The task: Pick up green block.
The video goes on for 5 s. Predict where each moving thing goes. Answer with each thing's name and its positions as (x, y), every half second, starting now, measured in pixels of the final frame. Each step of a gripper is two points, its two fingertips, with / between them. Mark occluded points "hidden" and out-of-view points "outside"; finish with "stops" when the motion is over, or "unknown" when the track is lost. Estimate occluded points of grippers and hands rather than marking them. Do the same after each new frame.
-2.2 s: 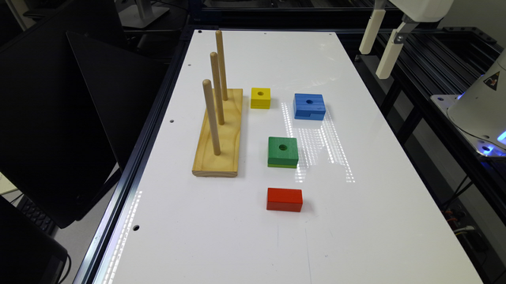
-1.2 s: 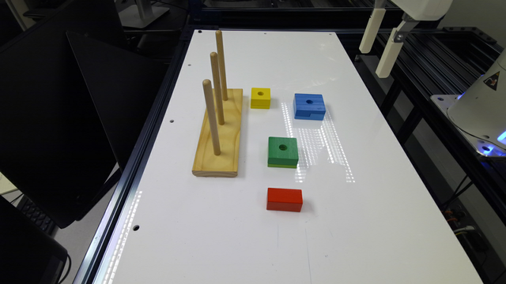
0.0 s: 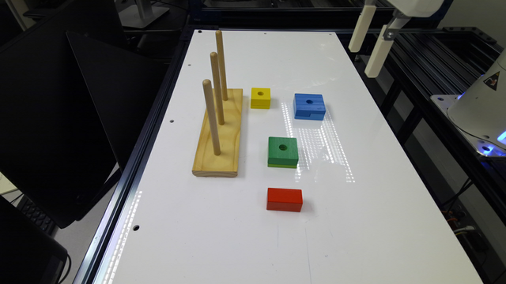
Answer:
robot gripper: (371, 76)/(353, 50) (353, 82)/(338, 56) (345, 90)/(330, 61) (332, 95)/(319, 66) (317, 98)/(306, 68) (315, 100)/(304, 70) (314, 102)/(303, 71) (310, 106)/(300, 74) (306, 115)/(296, 84) (301, 125)/(293, 94) (300, 126)/(292, 95)

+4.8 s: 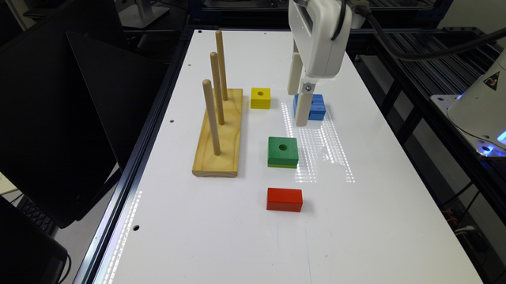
robot gripper: (300, 125)/(293, 93) (300, 129)/(292, 97) (294, 143)/(287, 110) (295, 144)/(288, 113) (293, 150)/(287, 118) (292, 155)/(285, 124) (285, 156)/(279, 125) (285, 159)/(280, 127) (281, 168)/(276, 136) (279, 171)/(275, 141) (279, 170)/(276, 143)

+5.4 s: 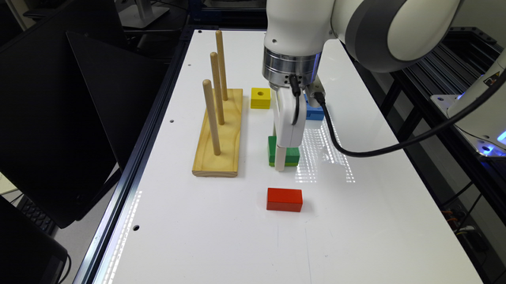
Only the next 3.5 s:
green block: (284, 151) (283, 150) (285, 133) (286, 120) (294, 99) (293, 95) (300, 77) (305, 62)
robot gripper: (279, 170)/(276, 145) (279, 169)/(276, 144) (281, 151)/(277, 126) (281, 139)/(278, 114) (289, 118)/(284, 92) (289, 115)/(283, 88) (295, 98)/(289, 71) (300, 83)/(293, 55)

